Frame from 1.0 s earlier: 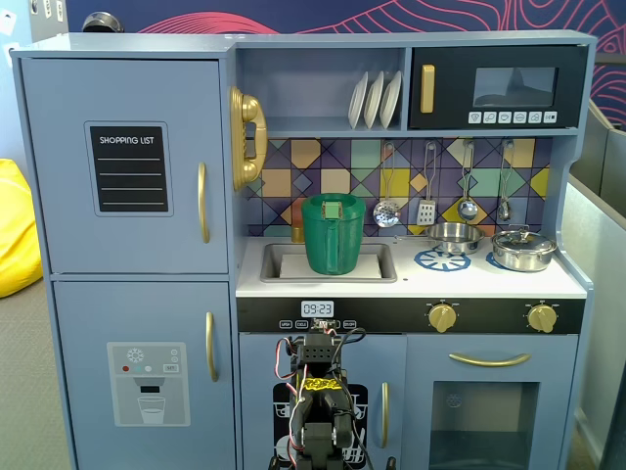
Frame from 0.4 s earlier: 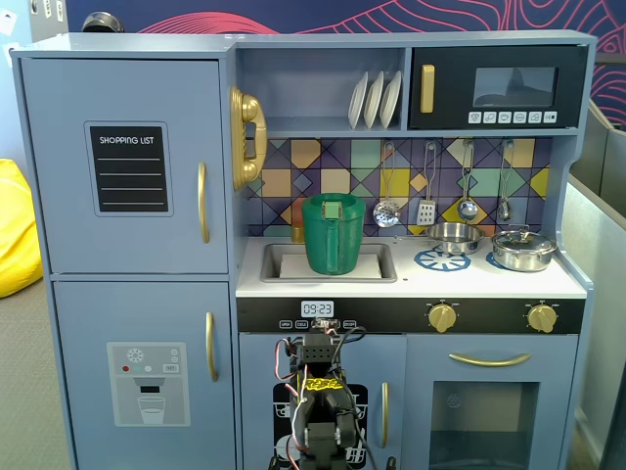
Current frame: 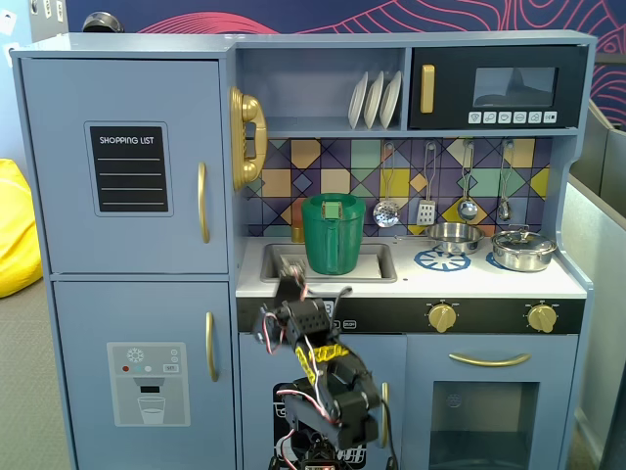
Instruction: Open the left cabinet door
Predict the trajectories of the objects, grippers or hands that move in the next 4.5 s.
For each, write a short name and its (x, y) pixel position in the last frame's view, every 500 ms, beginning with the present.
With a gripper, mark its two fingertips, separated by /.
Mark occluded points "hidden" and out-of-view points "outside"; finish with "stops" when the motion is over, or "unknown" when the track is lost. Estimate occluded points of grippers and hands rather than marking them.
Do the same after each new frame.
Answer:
blue cabinet door with shopping list: (128, 165) (128, 165) (128, 165) (128, 165) (124, 169) (119, 175) (119, 174) (111, 177) (92, 184) (84, 187)
black robot gripper: (260, 313)/(274, 309) (202, 237)/(217, 232) (196, 223)/(212, 219) (188, 214)/(210, 210) (166, 218)/(193, 211) (164, 225)/(190, 216) (195, 218)/(216, 210) (197, 217)/(214, 209) (166, 229)/(178, 221) (226, 262)/(238, 257)

